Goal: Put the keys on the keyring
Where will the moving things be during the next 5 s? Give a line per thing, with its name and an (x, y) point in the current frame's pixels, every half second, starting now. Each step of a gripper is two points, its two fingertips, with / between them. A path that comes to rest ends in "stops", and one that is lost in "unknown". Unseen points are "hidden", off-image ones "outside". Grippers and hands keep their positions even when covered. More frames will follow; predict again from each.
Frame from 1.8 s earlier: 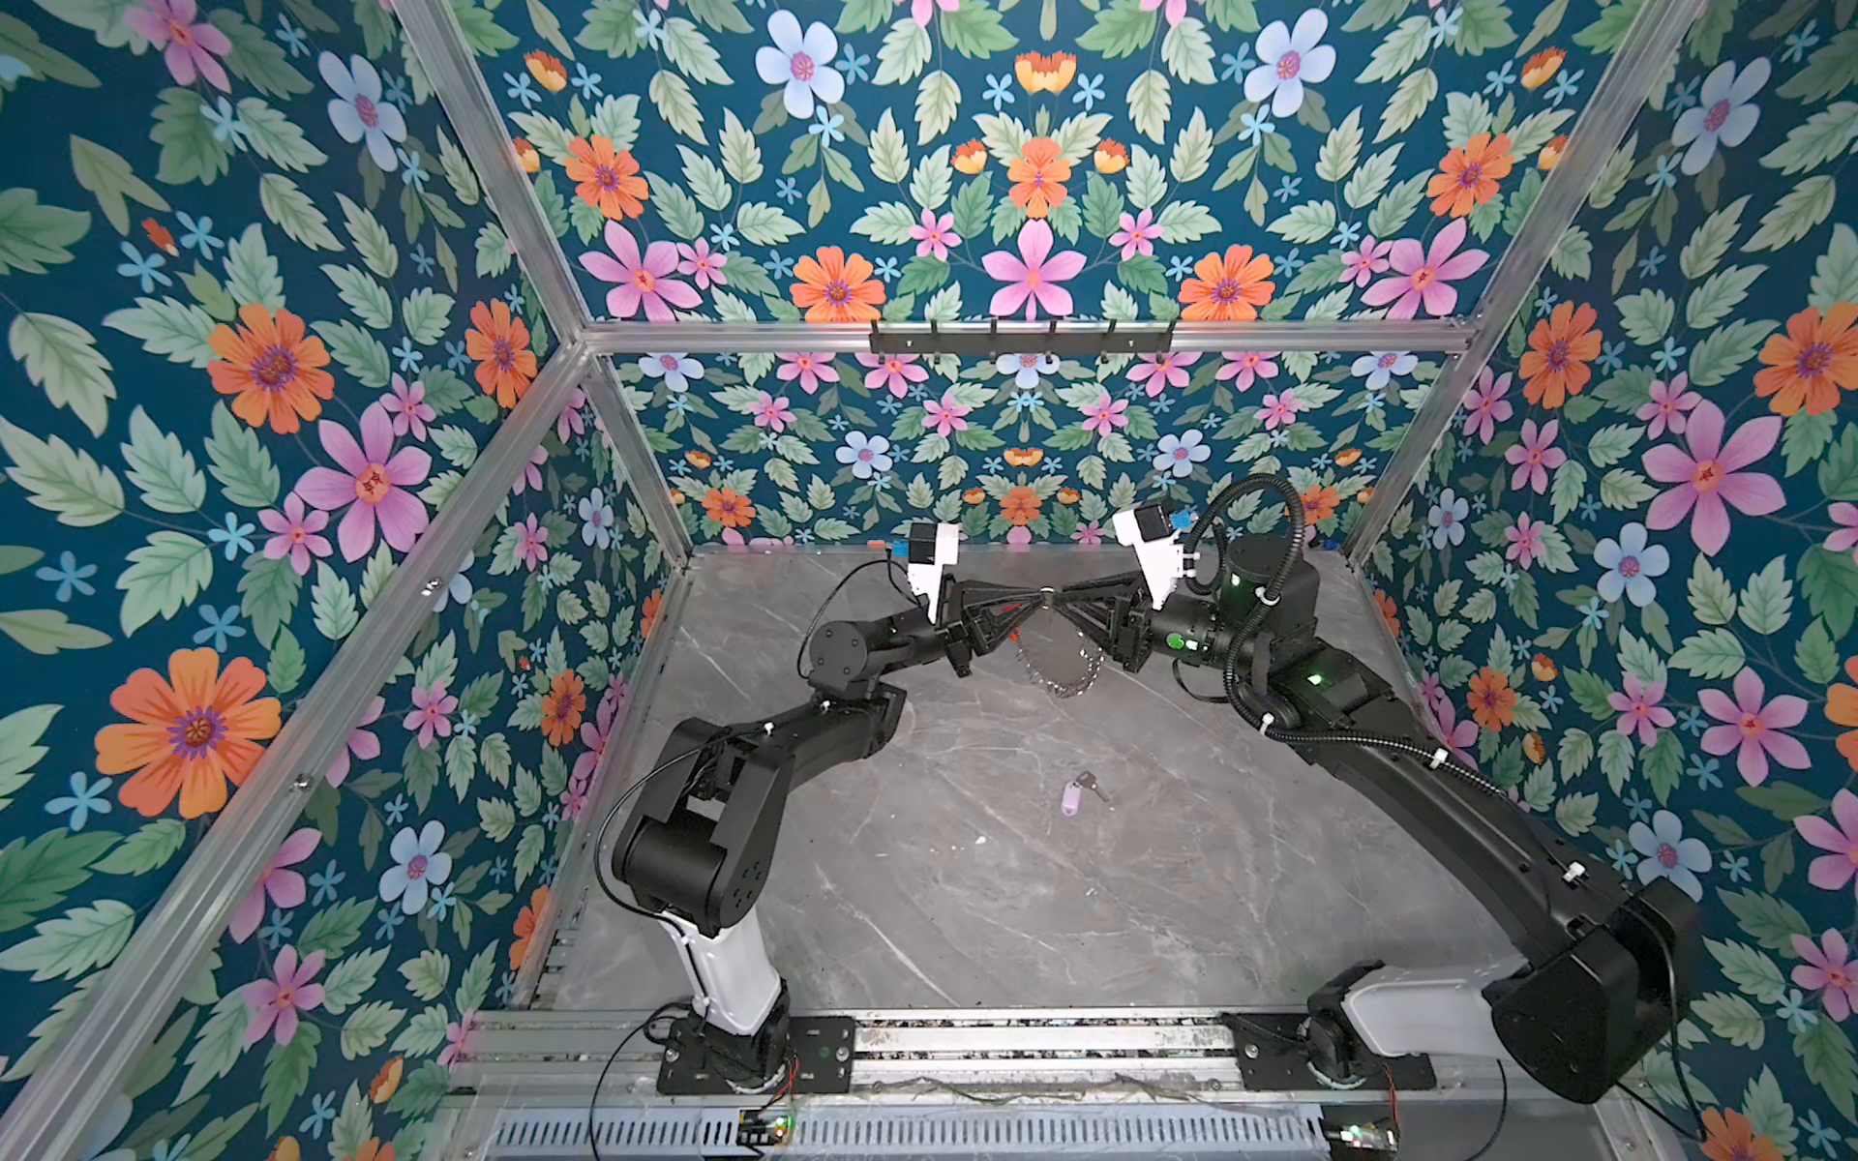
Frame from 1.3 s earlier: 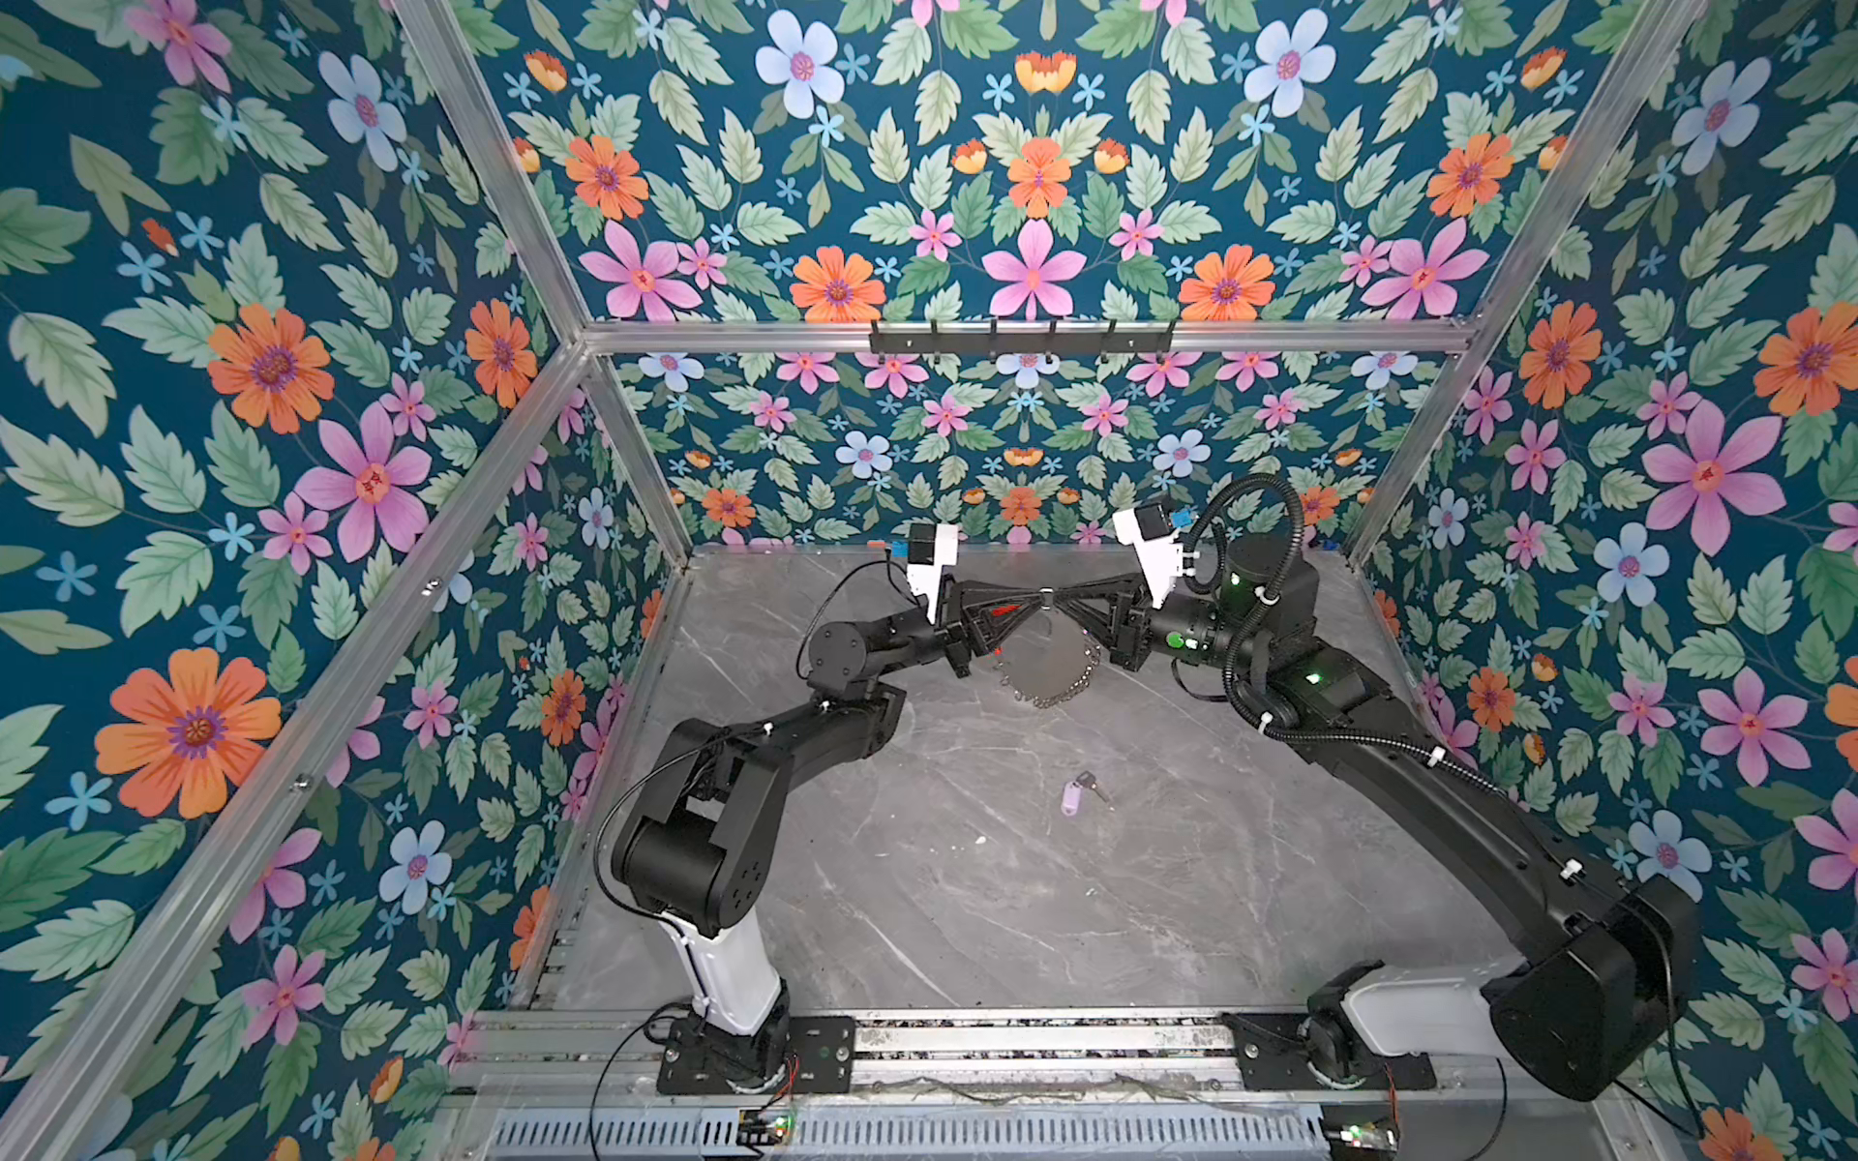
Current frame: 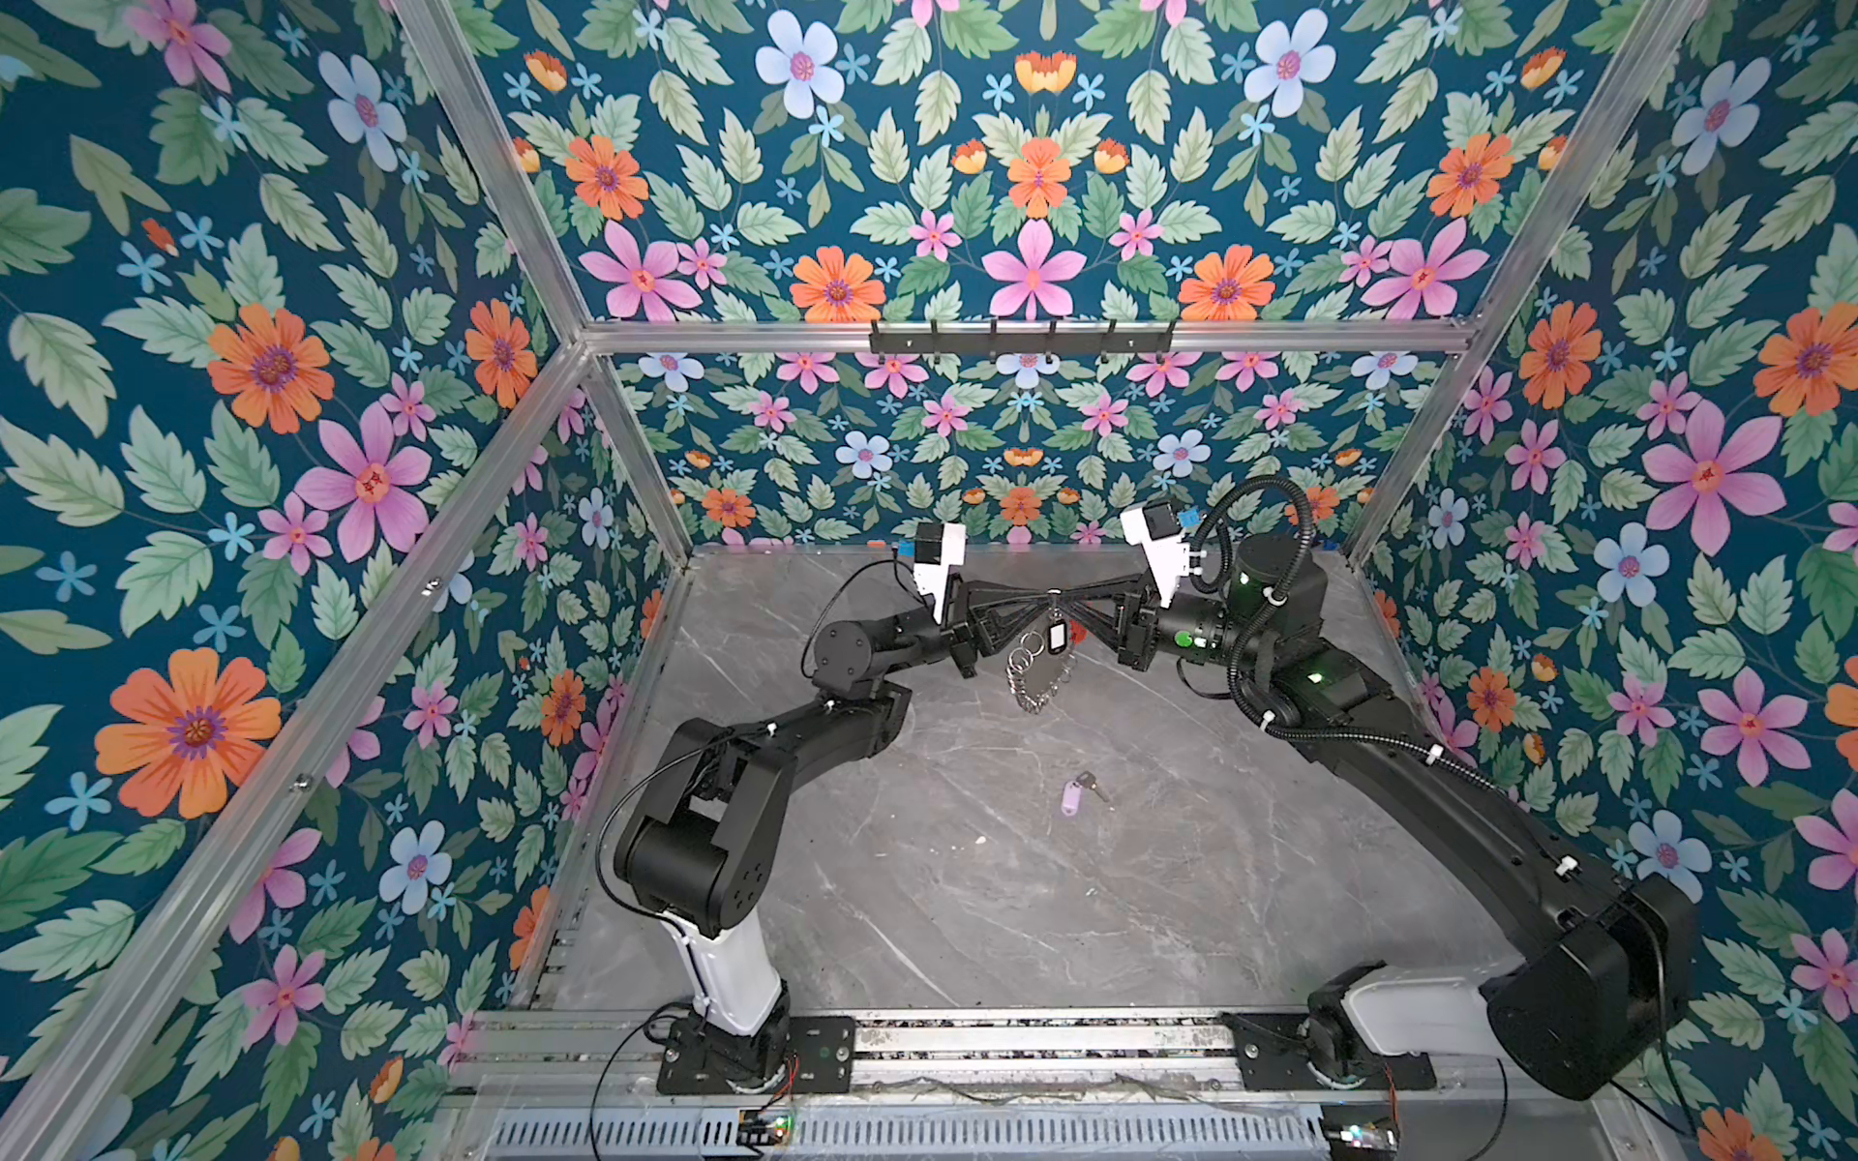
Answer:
large metal keyring with red grip: (1045, 653) (1045, 644) (1060, 647) (1063, 685) (1057, 690) (1055, 691) (1058, 682) (1062, 667) (1060, 665) (1058, 663) (1031, 634)
key with black tag: (1057, 630) (1054, 627) (1068, 627) (1063, 665) (1063, 668) (1064, 670) (1066, 666) (1068, 660) (1064, 651) (1061, 642) (1057, 636)
robot's left gripper: (1049, 598)/(1049, 598) (1048, 595)/(1048, 595) (1045, 599)/(1048, 614) (1047, 612)/(1052, 626) (1054, 618)/(1058, 634) (1051, 617)/(1056, 637) (1055, 619)/(1060, 639) (1062, 635)/(1062, 636) (1062, 634)/(1062, 634) (1065, 612)/(1065, 612) (1062, 601)/(1062, 601)
robot's right gripper: (1060, 598)/(1062, 595) (1059, 597)/(1059, 597) (1072, 593)/(1072, 593) (1070, 631)/(1070, 631) (1065, 639)/(1065, 639) (1071, 640)/(1071, 640) (1066, 638)/(1066, 638) (1066, 634)/(1066, 634) (1077, 636)/(1090, 619) (1076, 631)/(1088, 618) (1049, 629)/(1056, 620)

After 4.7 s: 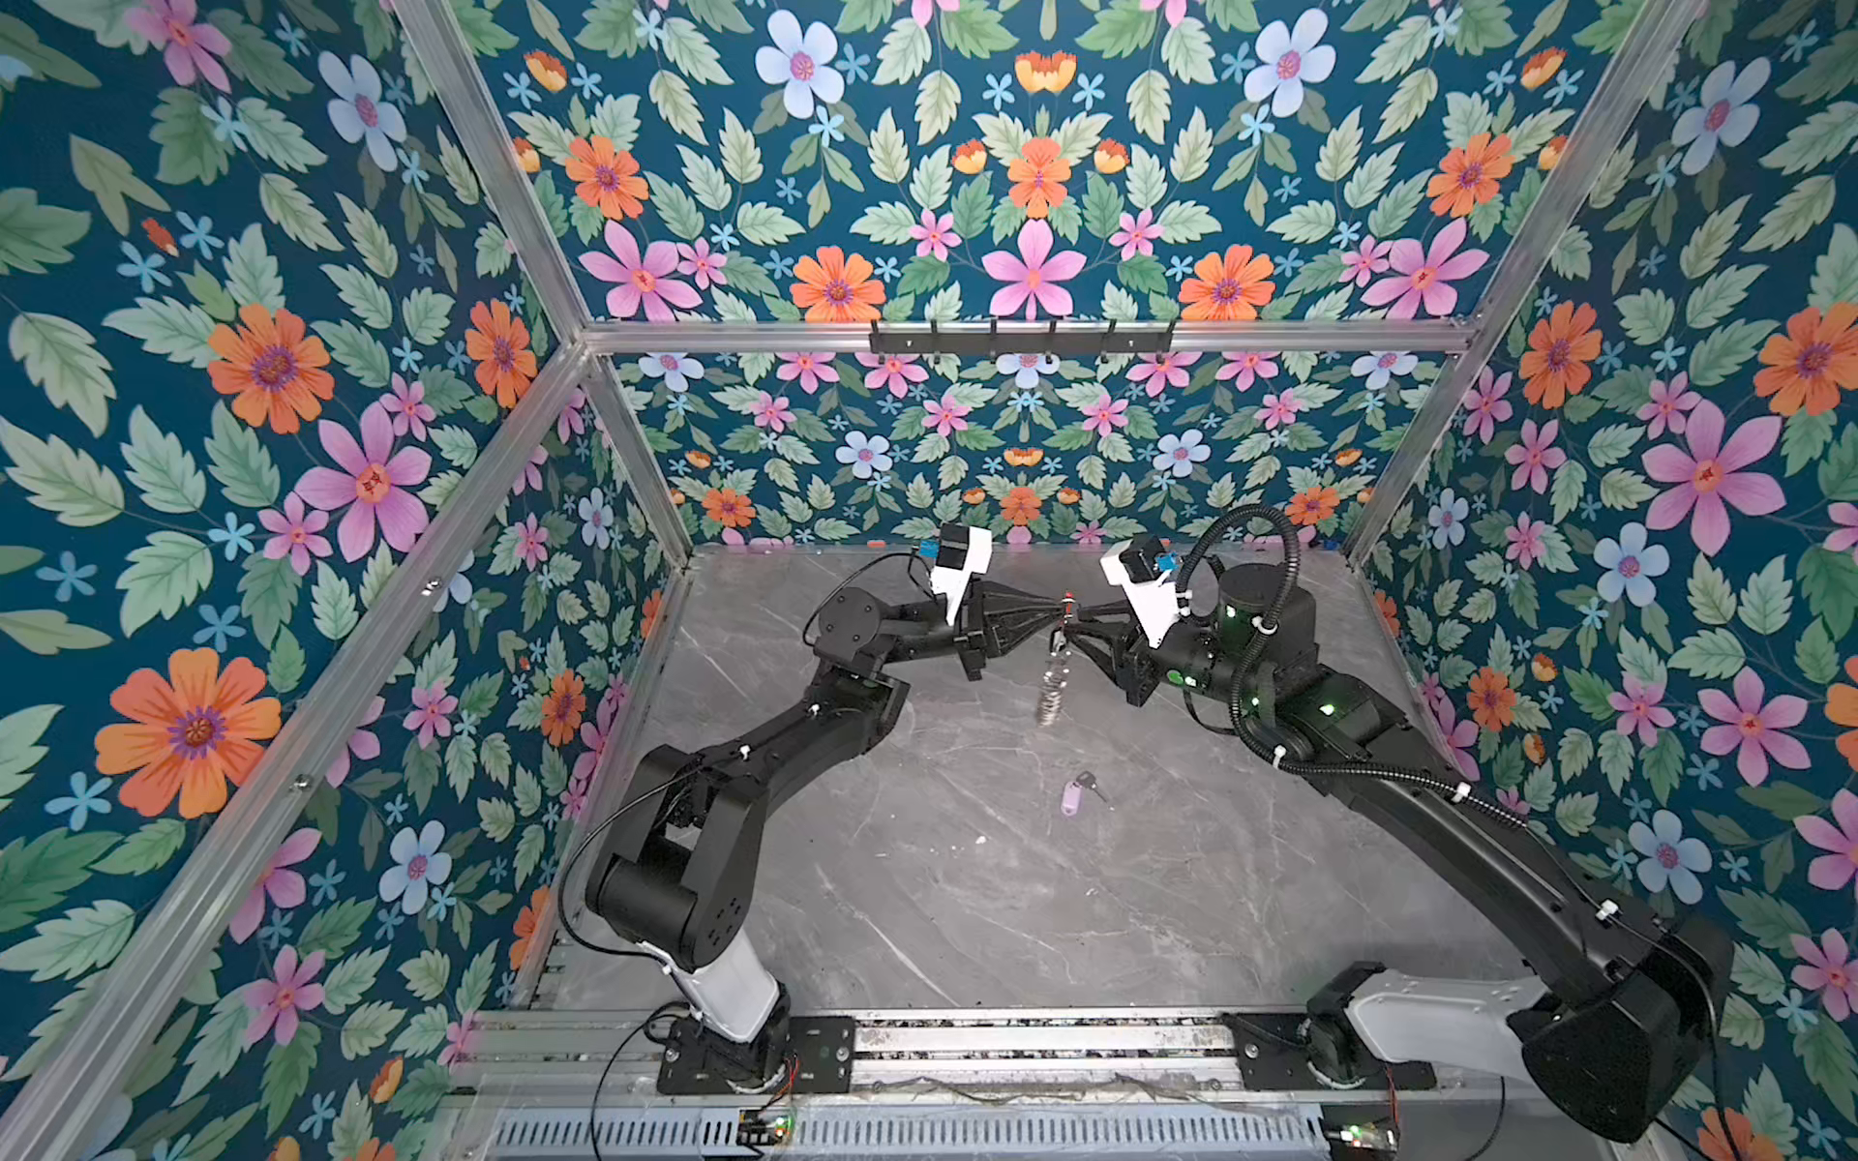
large metal keyring with red grip: (1057, 662) (1031, 631) (1058, 643) (1072, 653) (1055, 649) (1065, 648) (1040, 657) (992, 692) (968, 718) (973, 709) (979, 704)
key with black tag: (1060, 639) hidden hidden (1071, 636) hidden (1060, 633) (1039, 641) (993, 672) (967, 703) (1012, 705) (1038, 704)
robot's left gripper: (1063, 608)/(1063, 609) (1061, 598)/(1061, 599) (1060, 600)/(1060, 601) (1061, 605)/(1061, 605) (1058, 602)/(1058, 603) (1058, 601)/(1059, 602) (1045, 620)/(1045, 620) (1003, 650)/(1003, 651) (955, 691)/(955, 692) (1015, 689)/(1015, 689) (1021, 679)/(1031, 688)
robot's right gripper: (1065, 629)/(1077, 616) (1046, 625)/(1048, 623) (1068, 629)/(1068, 628) (1089, 625)/(1090, 623) (1087, 637)/(1098, 626) (1090, 639)/(1102, 627) (1114, 657)/(1137, 642) (1125, 678)/(1149, 666) (1133, 694)/(1159, 683) (1138, 710)/(1163, 700) (1155, 751)/(1180, 744)

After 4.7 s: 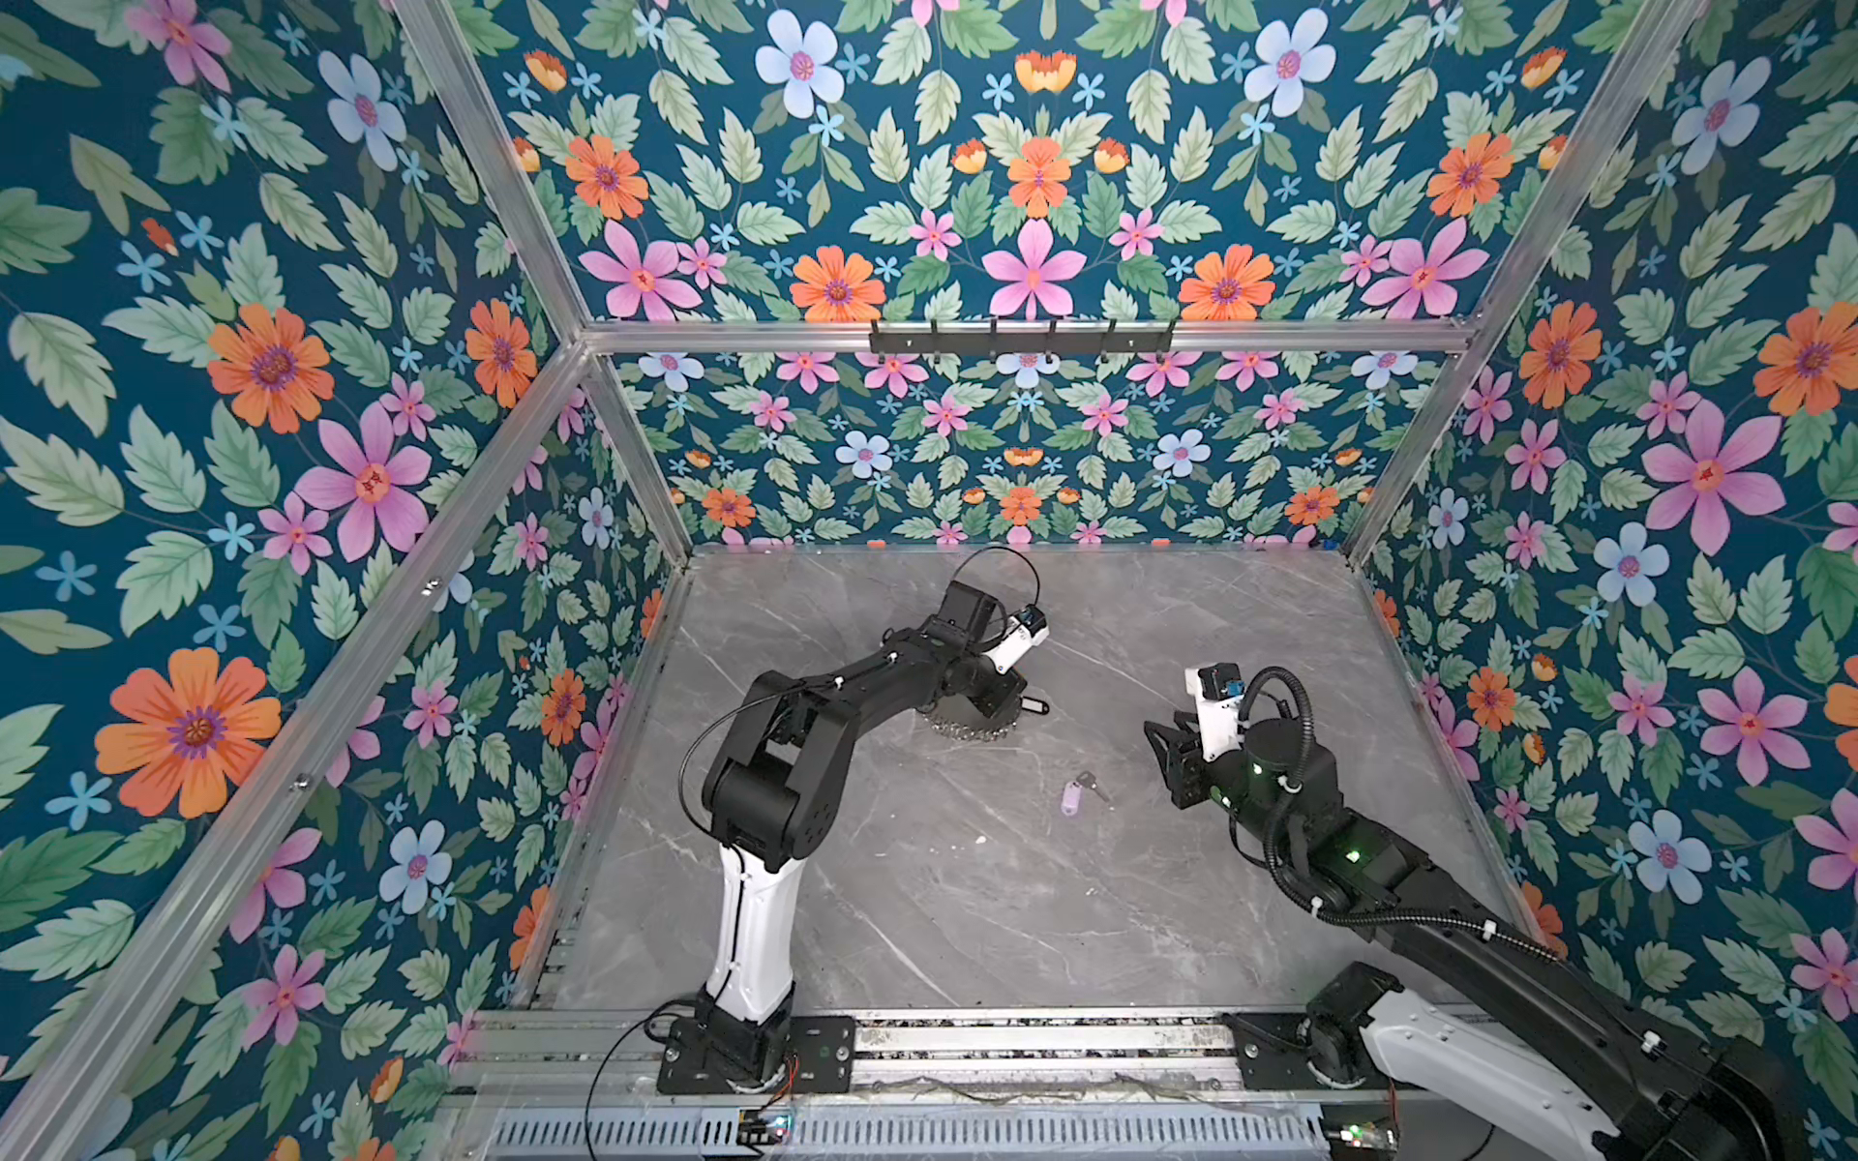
robot's left gripper: (1020, 690)/(1021, 691) (1007, 663)/(1028, 680) (1034, 692)/(1036, 707) (1040, 724)/(1039, 732) (1048, 710)/(1045, 725) (1044, 710)/(1041, 725) (1039, 714)/(1037, 726) (1035, 717)/(1034, 725) (1036, 696)/(1036, 707) (1020, 687)/(1027, 699) (1011, 701)/(1020, 708)
robot's right gripper: (1146, 728)/(1171, 719) (1169, 747)/(1196, 741) (1228, 758)/(1260, 758) (1227, 775)/(1257, 776) stops

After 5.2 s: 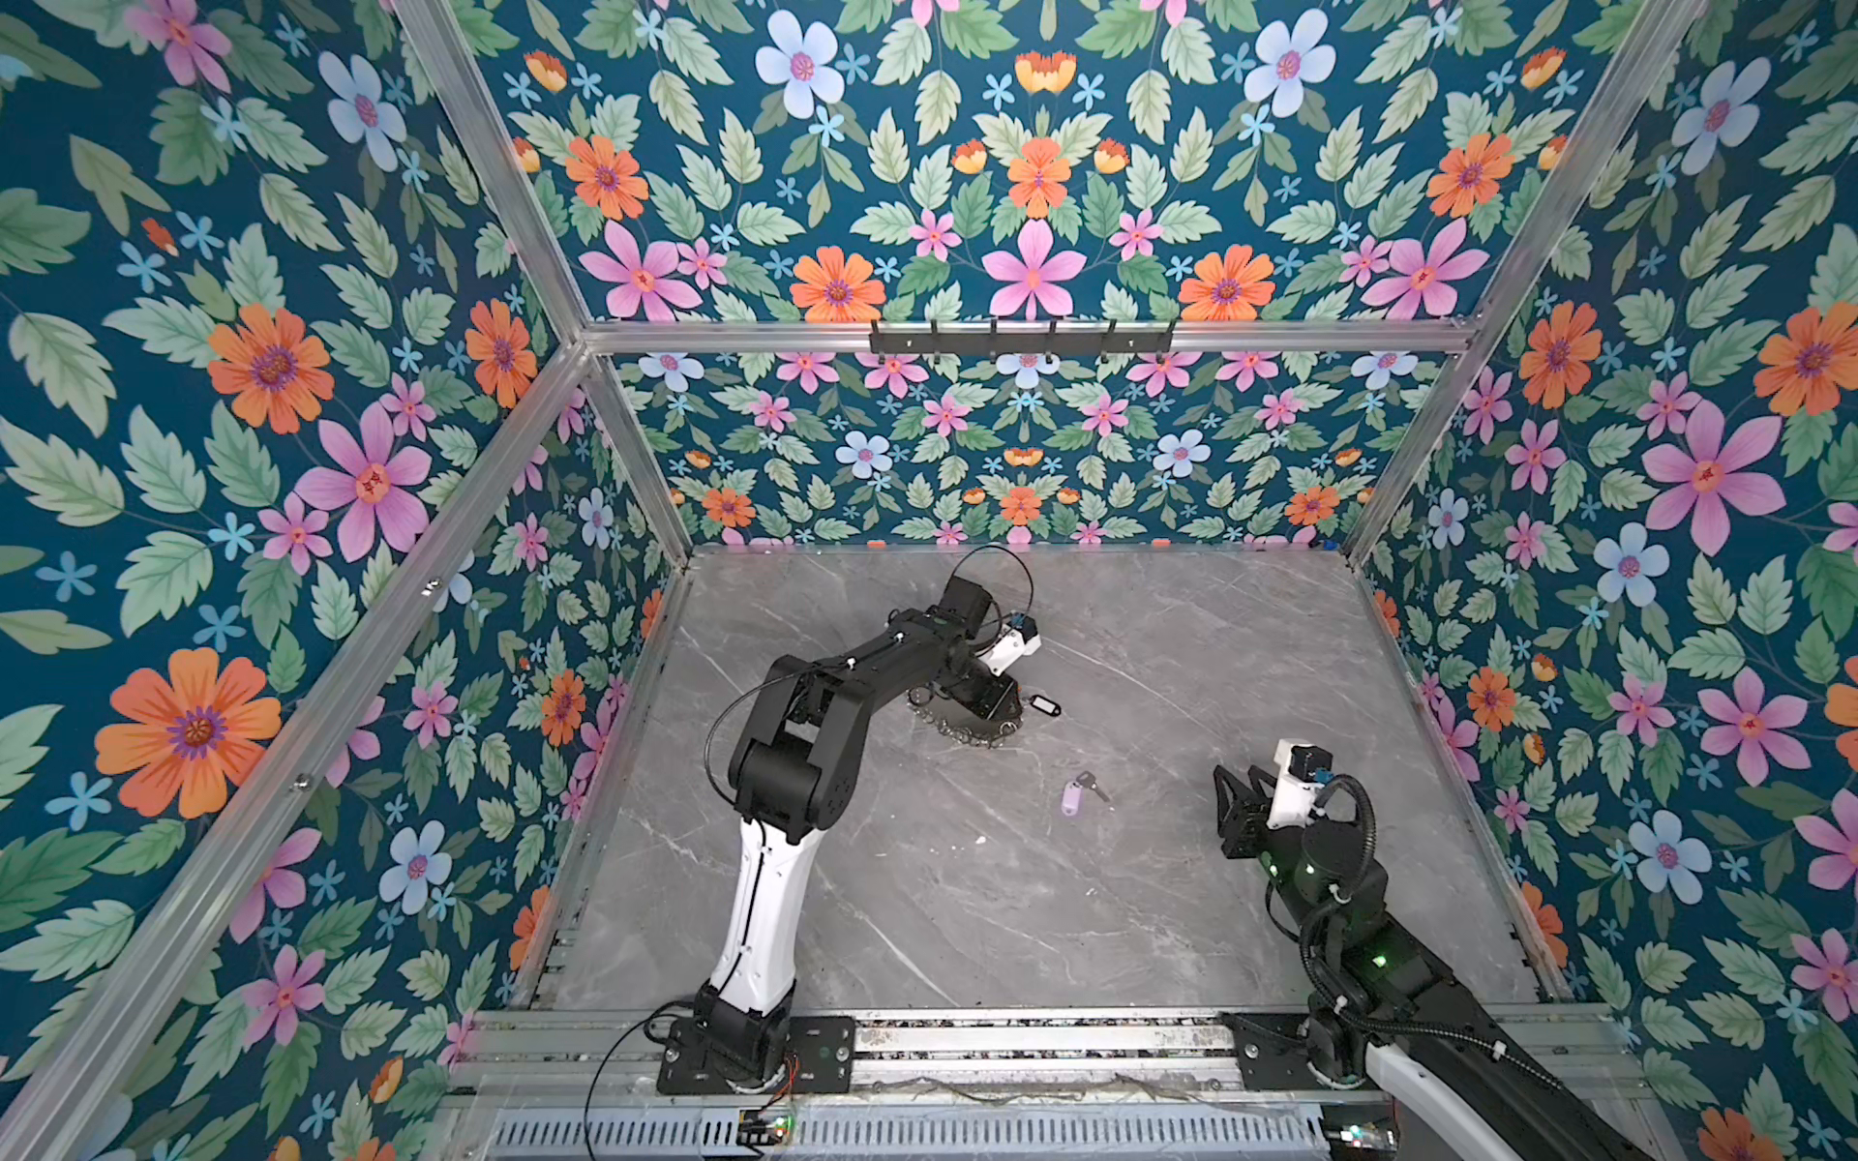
large metal keyring with red grip: (972, 708) (975, 708) (975, 702) (973, 692) (1013, 681) (1052, 680) (1036, 653) (1049, 644) stops
key with black tag: (1039, 702) (1039, 702) (1034, 702) (1026, 700) hidden hidden hidden (1068, 615) (1056, 615) (1042, 615) (1063, 612)
robot's left gripper: (1012, 709)/(1022, 716) (1015, 714)/(1025, 720) (1023, 722)/(1024, 722) (1021, 718)/(1022, 718) (1037, 646)/(1037, 646) (1049, 634)/(1049, 635) (1059, 607)/(1059, 607) (1042, 581)/(1042, 582) stops
robot's right gripper: (1214, 773)/(1244, 773) (1214, 773)/(1244, 773) (1214, 772)/(1243, 772) (1213, 772)/(1243, 771) (1223, 728)/(1254, 734) (1166, 686)/(1184, 688) (1135, 631)/(1144, 631) (1094, 605)/(1100, 605) (1061, 584)/(1070, 583) stops

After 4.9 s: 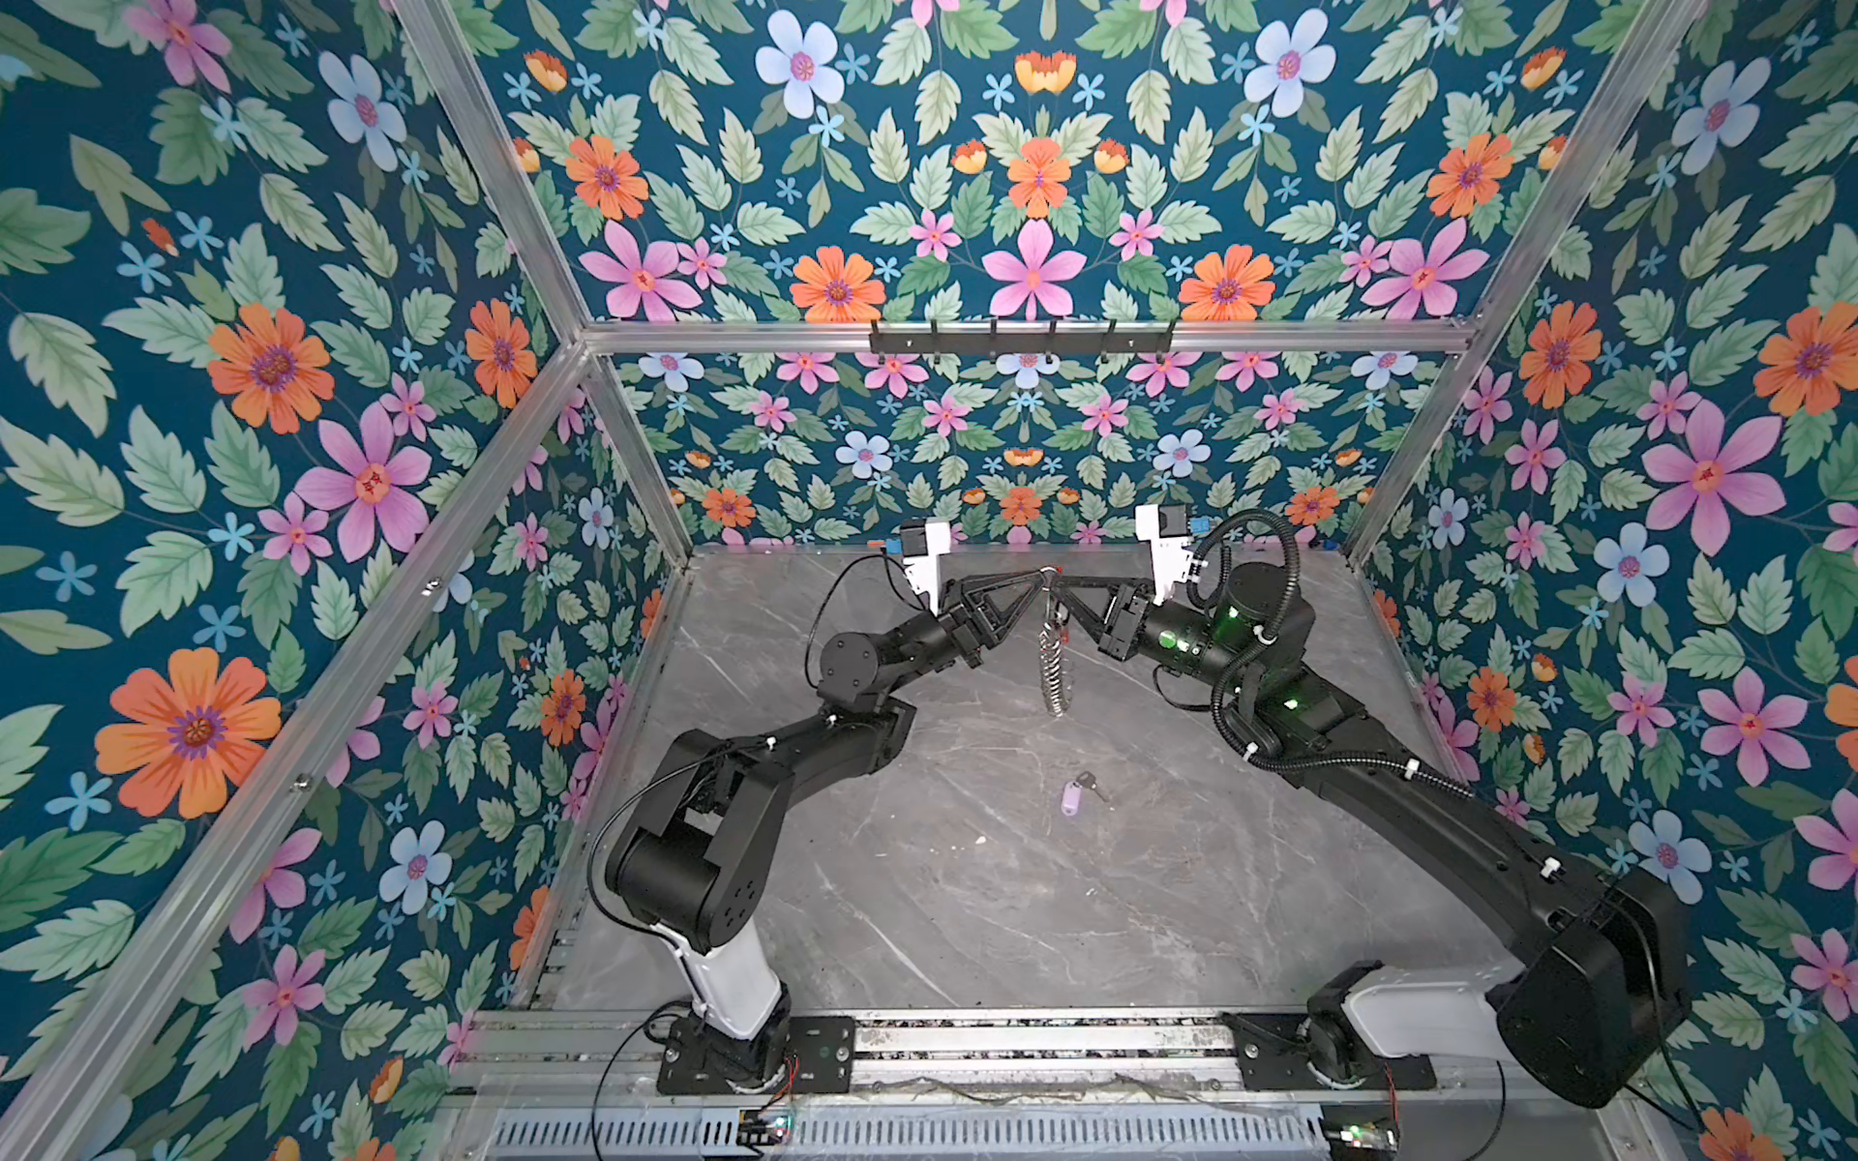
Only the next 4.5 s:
large metal keyring with red grip: (1057, 647) (1042, 635) (1039, 629) (1056, 648) (1044, 709) (1036, 734) (1036, 734) (1036, 734) (1035, 729) (1016, 653)
key with black tag: (1060, 612) (1055, 605) (1046, 602) (1058, 612) (1053, 681) (1048, 711) (1048, 711) (1048, 711) (1045, 708) (1007, 670)
robot's left gripper: (1042, 576)/(1043, 577) (1044, 572)/(1044, 572) (1044, 567)/(1044, 568) (1049, 577)/(1050, 583) (1014, 589)/(1015, 592) (985, 628)/(991, 631) (974, 649)/(980, 652) (977, 648)/(982, 650) (977, 644)/(982, 646) (930, 581)/(941, 586)
robot's right gripper: (1054, 582)/(1057, 582) (1054, 577)/(1057, 576) (1056, 571)/(1056, 571) (1062, 579)/(1063, 579) (1081, 618)/(1081, 618) (1114, 697)/(1114, 697) (1049, 667)/(1060, 669) (1044, 677)/(1056, 677) (1046, 673)/(1047, 673) (1029, 611)/(1029, 611)

